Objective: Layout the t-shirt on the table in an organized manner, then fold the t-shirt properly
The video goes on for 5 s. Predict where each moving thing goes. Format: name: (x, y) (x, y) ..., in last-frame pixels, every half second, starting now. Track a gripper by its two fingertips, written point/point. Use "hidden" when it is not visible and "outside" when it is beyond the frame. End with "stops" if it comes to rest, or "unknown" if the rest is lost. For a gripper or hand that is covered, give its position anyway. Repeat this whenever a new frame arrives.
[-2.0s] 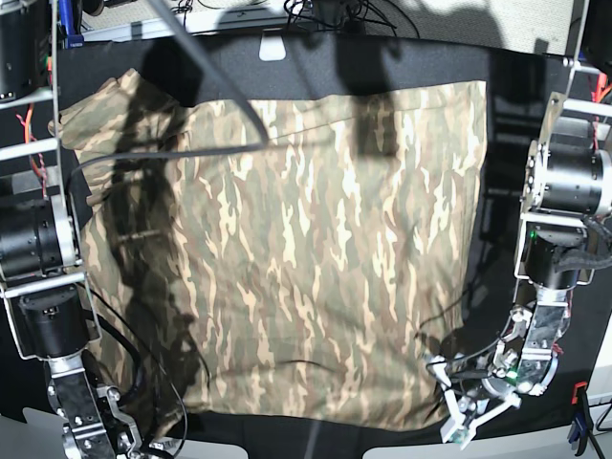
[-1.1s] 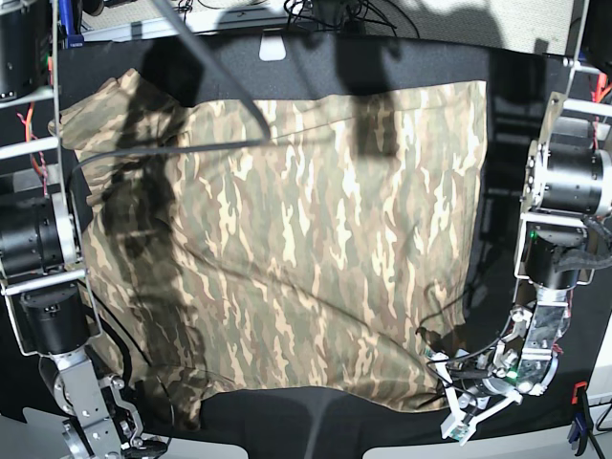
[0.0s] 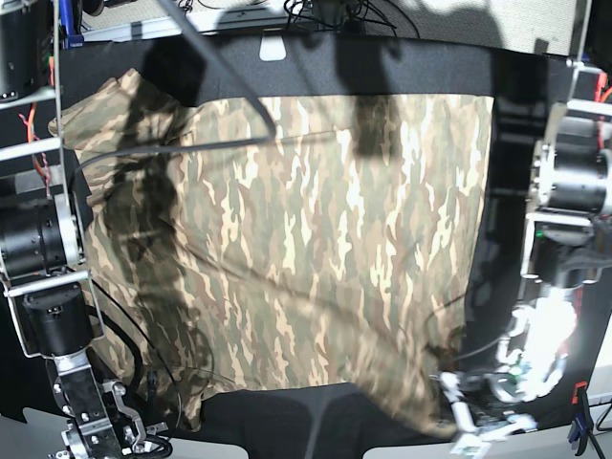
robot's left gripper: (468, 432)/(448, 421) (499, 424)/(478, 418) (452, 385)/(437, 375) (418, 357)/(402, 342) (419, 248)/(402, 228) (418, 167)/(401, 147) (415, 146)/(396, 126) (393, 152)/(372, 134) stops
robot's right gripper: (121, 438)/(96, 446) (134, 436)/(110, 446) (171, 433)/(147, 442) (206, 372)/(184, 387) (220, 295)/(201, 320) (166, 186)/(150, 212) (128, 89)/(120, 116) (85, 70)/(82, 95) (93, 70)/(88, 94) (88, 72)/(84, 95) (103, 81)/(97, 104)

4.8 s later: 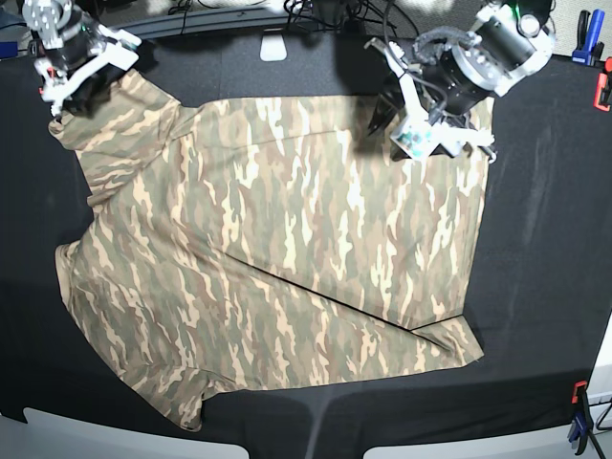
robot's left gripper: (391, 154)/(370, 136) (391, 154)/(370, 136) (391, 154)/(370, 136) (394, 155)/(374, 137) (430, 104)/(417, 82) (489, 113)/(479, 95) (484, 119)/(476, 105) (474, 112)/(473, 111) (474, 125)/(473, 124) (471, 123)/(471, 122) (469, 122)/(469, 121)
robot's right gripper: (94, 88)/(89, 111) (112, 85)/(105, 108) (104, 103)/(97, 125) (94, 123)/(94, 123) (94, 123)/(94, 123) (96, 122)/(96, 122) (96, 122)/(96, 122) (96, 123)/(96, 123) (87, 123)/(87, 123) stops

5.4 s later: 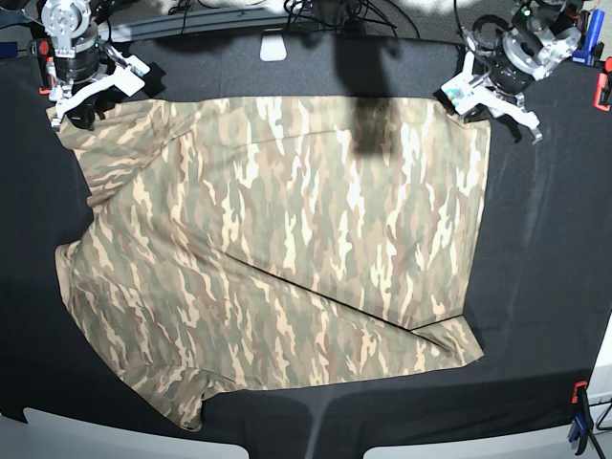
camouflage t-shirt: (269, 244) (269, 244) (269, 244) (268, 243) (268, 243) (268, 243) (269, 238) (278, 217) (285, 205) (283, 207) (281, 219)
robot's left gripper: (470, 121)/(469, 120) (471, 116)/(470, 116) (471, 116)/(470, 116) (471, 116)/(470, 116) (471, 116)/(471, 115) (481, 109)/(481, 109) (482, 107)/(482, 106) (508, 70)/(508, 69) (533, 59)/(532, 58) (528, 96)/(528, 96) (509, 155)/(508, 154)
robot's right gripper: (84, 125)/(84, 125) (84, 125)/(84, 125) (79, 125)/(79, 125) (78, 124)/(77, 125) (96, 117)/(96, 118) (112, 99)/(111, 99) (109, 70)/(108, 70) (98, 36)/(97, 36) (95, 6)/(94, 6) (88, 35)/(88, 35) (102, 111)/(101, 111)

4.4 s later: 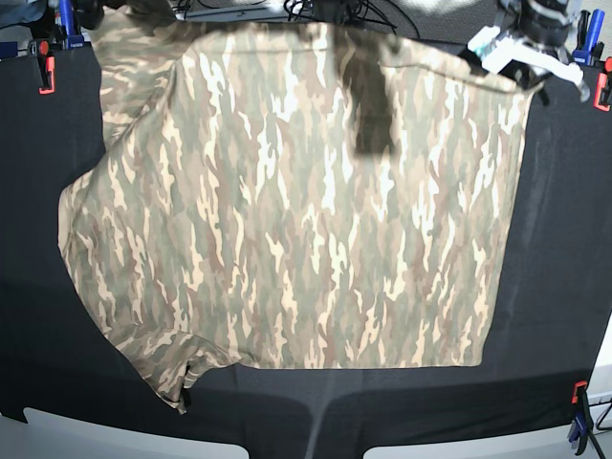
camouflage t-shirt: (284, 205) (281, 217) (278, 229) (278, 238) (278, 245) (278, 253) (278, 257) stops
robot's left gripper: (529, 90)/(528, 89) (512, 140)/(511, 140) (495, 203)/(494, 202) (487, 196)/(486, 195) (503, 211)/(502, 210) (504, 234)/(503, 233) (502, 241)/(501, 240) (492, 239)/(491, 239) (500, 253)/(499, 253) stops
robot's right gripper: (91, 26)/(91, 26) (101, 95)/(100, 95) (114, 165)/(114, 165) (114, 208)/(114, 208) (118, 225)/(117, 226) (122, 253)/(121, 253) (125, 272)/(125, 272) (142, 273)/(142, 273) (136, 286)/(136, 286) (144, 287)/(144, 287) (172, 299)/(147, 320)

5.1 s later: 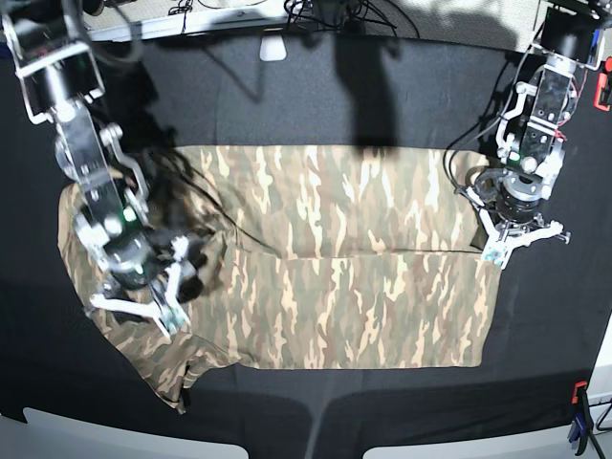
robot's left gripper: (500, 254)/(499, 253) (500, 252)/(499, 252) (502, 249)/(501, 249) (502, 249)/(501, 249) (502, 249)/(501, 249) (530, 254)/(505, 240) (531, 289)/(502, 281) (347, 244)/(318, 230) (308, 206)/(281, 192) (310, 199)/(284, 186) (310, 199)/(284, 186)
robot's right gripper: (175, 296)/(149, 315) (226, 292)/(202, 318) (200, 267)/(177, 293) (102, 184)/(88, 214) (100, 162)/(97, 183) (89, 160)/(86, 180) (88, 171)/(83, 191) (72, 176)/(67, 197) (104, 173)/(99, 194) (114, 171)/(112, 191) (106, 185)/(106, 186)

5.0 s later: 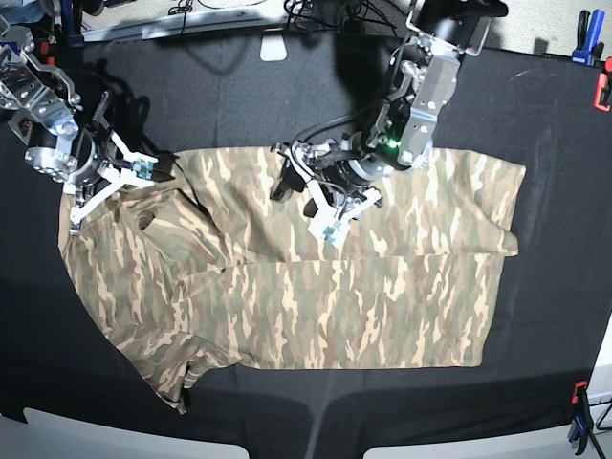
robot's right gripper: (106, 185)/(106, 186) (33, 185)/(33, 186) (93, 175)/(90, 197) (111, 153)/(106, 174) (117, 164)/(116, 166) (76, 166)/(76, 168) (56, 156)/(55, 164) (73, 119)/(71, 144) (78, 125)/(76, 145) (80, 131)/(79, 132) (37, 111)/(37, 112)

